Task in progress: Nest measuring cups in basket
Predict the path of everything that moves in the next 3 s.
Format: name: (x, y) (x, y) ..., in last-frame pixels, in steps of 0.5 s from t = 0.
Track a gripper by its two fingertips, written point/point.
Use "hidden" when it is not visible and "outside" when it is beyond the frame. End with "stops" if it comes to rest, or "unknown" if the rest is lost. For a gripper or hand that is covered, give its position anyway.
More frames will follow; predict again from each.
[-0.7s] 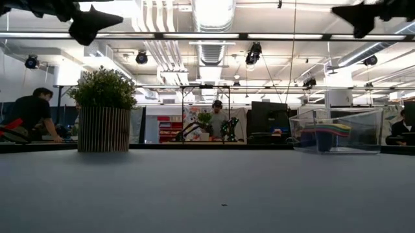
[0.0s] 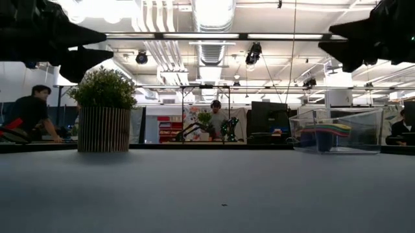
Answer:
robot's right gripper: (331, 34)/(321, 44) (326, 48)/(320, 55) stops

